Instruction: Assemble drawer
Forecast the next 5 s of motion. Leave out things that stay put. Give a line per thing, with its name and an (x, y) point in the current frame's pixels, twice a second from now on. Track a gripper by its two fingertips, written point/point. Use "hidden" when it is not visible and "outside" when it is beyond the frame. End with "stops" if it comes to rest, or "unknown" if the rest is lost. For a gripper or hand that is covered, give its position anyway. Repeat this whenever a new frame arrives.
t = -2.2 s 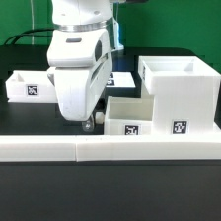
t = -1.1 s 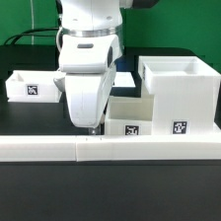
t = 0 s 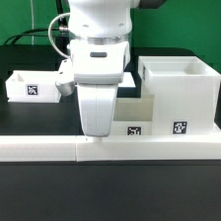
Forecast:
gripper: (99, 138)/(101, 116) (101, 138)/(103, 115) (99, 138)/(102, 116) (101, 137)/(103, 115) (99, 135)/(103, 110) (96, 132)/(99, 109) (89, 102)/(93, 83) (81, 115)/(84, 94) (83, 115)/(85, 93) (83, 116)/(84, 94) (76, 117)/(81, 94)

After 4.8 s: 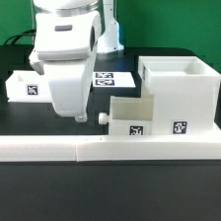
white drawer with knob: (134, 118) (134, 118) (135, 118) (134, 118) (135, 118) (134, 118) (134, 118) (138, 118) (156, 118) (162, 118) (163, 117)
gripper: (81, 117)/(86, 93) (83, 119)/(88, 96) (104, 122)/(108, 97) (100, 122)/(106, 96) (105, 124)/(114, 99) (103, 124)/(116, 101) (89, 127)/(94, 102) (92, 127)/(96, 102) (130, 128)/(126, 102) (107, 128)/(105, 102) (116, 123)/(117, 98)

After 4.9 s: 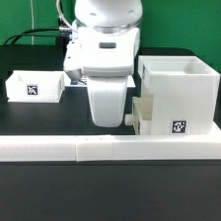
white drawer with knob: (162, 118) (169, 115) (166, 117) stops
gripper: (110, 122)/(111, 97) (127, 124)/(129, 99) (103, 126)/(101, 100) (72, 118)/(72, 95) (61, 96)/(63, 79) (57, 97)/(67, 80) (38, 79)/(64, 69) (38, 76)/(69, 69) (46, 74)/(79, 71) (39, 76)/(70, 75) (46, 90)/(76, 88)

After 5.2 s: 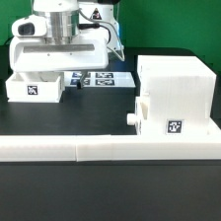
white drawer with knob: (35, 86) (37, 87) (39, 87) (47, 84) (62, 81) (68, 85) (76, 89) (85, 92) (96, 94) (106, 96) (110, 96)
gripper: (47, 90)/(75, 89) (60, 90)/(63, 89) (61, 90)/(63, 89) (72, 82)/(74, 82) (87, 81)/(89, 81) (86, 84)/(88, 83) (85, 84)/(86, 83) (84, 87)/(84, 87) (84, 91)/(84, 90) (97, 90)/(97, 89) (98, 92)/(98, 91)

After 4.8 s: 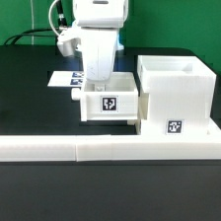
white drawer with knob: (108, 96) (113, 97) (117, 96) (120, 97) (123, 96) (129, 97) stops
gripper: (98, 91)/(98, 90) (104, 92)/(104, 91) (109, 91)/(109, 90) (110, 92)/(110, 91) (112, 92)/(112, 91) (118, 93)/(118, 92) (118, 93)/(118, 92) (113, 86)/(114, 73) (83, 58)/(85, 45) (74, 72)/(75, 58) (70, 91)/(73, 74)

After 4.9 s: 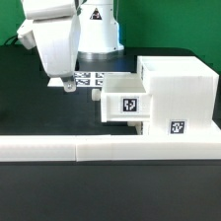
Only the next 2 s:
white drawer with knob: (128, 97) (130, 97) (149, 97) (157, 97) (158, 97)
gripper: (70, 89)/(72, 72) (85, 94)/(88, 76) (105, 101)/(111, 82) (110, 102)/(116, 83) (115, 103)/(119, 83)

